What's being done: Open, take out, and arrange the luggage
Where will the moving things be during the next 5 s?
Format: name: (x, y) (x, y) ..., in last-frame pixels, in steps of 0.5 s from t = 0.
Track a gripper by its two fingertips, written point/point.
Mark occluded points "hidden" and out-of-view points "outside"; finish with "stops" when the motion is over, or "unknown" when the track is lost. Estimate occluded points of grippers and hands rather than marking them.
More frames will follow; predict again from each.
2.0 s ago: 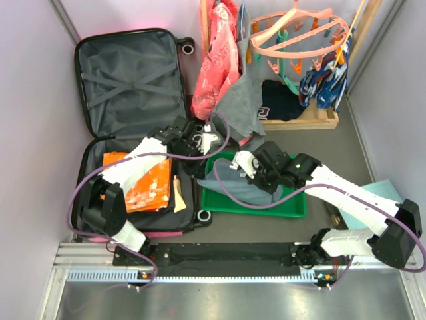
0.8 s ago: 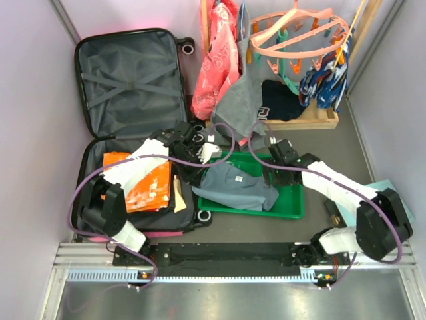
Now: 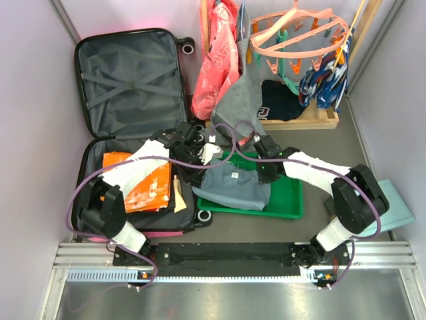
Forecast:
blue-gray folded shirt: (234, 187) (238, 182) (240, 180) stops
robot's left gripper: (201, 188)/(201, 188) (206, 192)/(206, 192) (209, 191)/(209, 192) (210, 177)/(213, 187) (210, 169)/(213, 174) (207, 166)/(210, 171) (205, 135)/(217, 151) (124, 158)/(142, 163) (94, 179)/(113, 177) (100, 188)/(117, 184) (109, 182)/(110, 182)
robot's right gripper: (262, 181)/(263, 181) (260, 160)/(261, 160) (261, 154)/(262, 153) (260, 149)/(274, 144) (263, 160)/(264, 160) (272, 165)/(272, 165) (251, 150)/(263, 149) (168, 167)/(181, 164) (155, 179)/(169, 177) (155, 180)/(160, 179) (155, 178)/(160, 176)

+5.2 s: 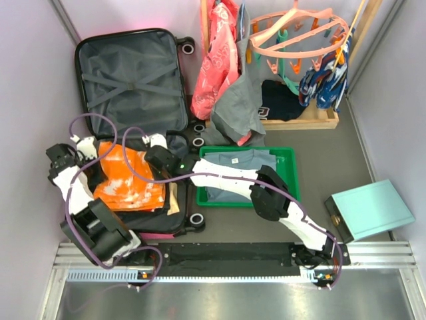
orange tie-dye garment: (130, 178) (141, 165) (184, 161) (227, 167) (239, 171) stops
white cloth with red flowers: hidden (130, 187) (136, 186) (141, 186) (141, 186) (140, 186) (139, 186) (137, 186) stops
robot's left gripper: (106, 178)/(106, 178) (108, 167)/(109, 167) (164, 159)/(164, 159) (209, 169)/(209, 169) (211, 171)/(215, 176) (198, 154)/(207, 166) (143, 150)/(158, 156) (114, 167)/(131, 168) (113, 172)/(130, 173) (114, 172)/(130, 173) (118, 172)/(134, 173)
robot's right gripper: (154, 175)/(158, 173) (158, 163)/(162, 161) (217, 150)/(220, 148) (259, 159)/(262, 158) (262, 166)/(272, 164) (272, 152)/(275, 151) (266, 160)/(268, 160) (182, 154)/(196, 150) (152, 191)/(167, 187) (152, 191)/(161, 189) (156, 186)/(157, 186)

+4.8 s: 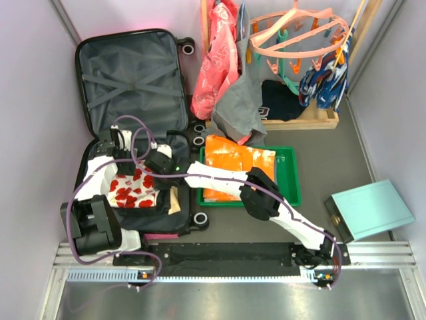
white cloth with red flowers: (134, 184) (136, 184) (138, 184) (138, 183) (138, 183) (139, 183) (140, 182) (141, 179) (142, 176) (140, 182) (137, 185)
robot's left gripper: (114, 172)/(131, 173) (118, 169)/(134, 168) (106, 185)/(123, 183) (113, 191)/(128, 190) (116, 190)/(120, 190) (108, 187)/(120, 187) (118, 186)/(118, 186) (115, 175)/(115, 175) (117, 172)/(117, 172) (118, 177)/(118, 177) (111, 182)/(111, 182)
robot's right gripper: (156, 187)/(157, 187) (160, 182)/(161, 182) (163, 181)/(163, 181) (163, 181)/(164, 181) (163, 181)/(164, 181) (164, 181)/(165, 181) (164, 181)/(165, 181) (166, 172)/(167, 172) (166, 170)/(168, 169) (159, 170)/(166, 166) (160, 180)/(169, 175)

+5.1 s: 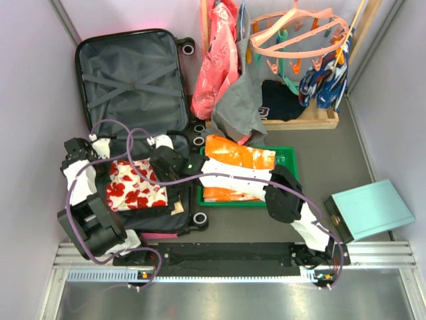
white cloth with red flowers: (136, 185) (135, 185) (135, 185) (134, 185) (148, 175) (181, 161) (228, 169) (244, 172) stops
robot's left gripper: (110, 182)/(110, 182) (109, 182)/(109, 182) (109, 182)/(109, 182) (109, 182)/(109, 182) (111, 168)/(111, 168) (166, 159)/(166, 159) (203, 167)/(203, 167) (204, 156)/(213, 166) (168, 139)/(184, 149) (119, 172)/(138, 172) (125, 188)/(141, 186)
robot's right gripper: (159, 180)/(169, 175) (148, 188)/(156, 182) (160, 183)/(170, 178) (157, 187)/(158, 187) (152, 170)/(153, 169) (205, 157)/(205, 156) (257, 165)/(257, 165) (266, 169)/(276, 168) (237, 160)/(252, 157) (163, 175)/(179, 168) (163, 181)/(176, 176)

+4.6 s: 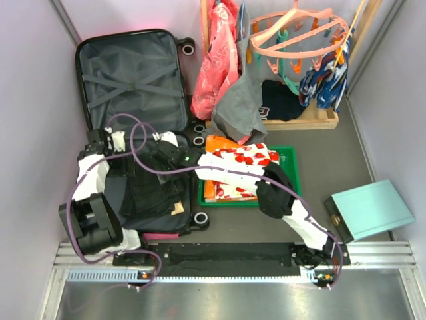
black folded jeans: (152, 185) (151, 184) (151, 180) (151, 168) (171, 159) (222, 166) (238, 168) (240, 166) (241, 168) (239, 170) (233, 171)
robot's left gripper: (117, 175)/(136, 174) (127, 188)/(143, 186) (141, 181)/(141, 181) (135, 166)/(136, 166) (153, 156)/(155, 157) (208, 161)/(208, 162) (225, 162)/(226, 163) (215, 160)/(224, 168) (204, 168)/(210, 175) (208, 182)/(208, 182) (209, 183)/(209, 183)
robot's right gripper: (163, 177)/(178, 170) (167, 183)/(175, 179) (166, 178)/(168, 178) (158, 161)/(161, 160) (179, 153)/(182, 152) (244, 158)/(247, 157) (259, 153)/(262, 152) (256, 156)/(261, 156) (261, 164)/(276, 164) (264, 176)/(265, 176) (244, 167)/(245, 168)

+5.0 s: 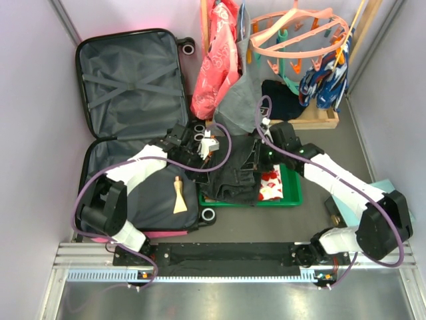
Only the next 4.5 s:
black folded jeans: (232, 171) (233, 170) (234, 170) (234, 170) (236, 170) (242, 168) (246, 168) (248, 168) stops
robot's left gripper: (210, 183)/(210, 183) (209, 183)/(210, 184) (213, 172)/(217, 181) (221, 190)/(223, 206) (224, 188)/(224, 188) (223, 181)/(223, 181) (221, 186)/(222, 203) (215, 173)/(219, 195) (206, 167)/(212, 189) (202, 169)/(208, 192)
robot's right gripper: (242, 169)/(243, 169) (252, 175)/(254, 176) (252, 175)/(265, 178) (250, 177)/(254, 178) (252, 176)/(255, 177) (265, 168)/(269, 169) (267, 167)/(284, 168) (324, 165)/(344, 184) (377, 201)/(378, 229) (388, 223)/(383, 248)

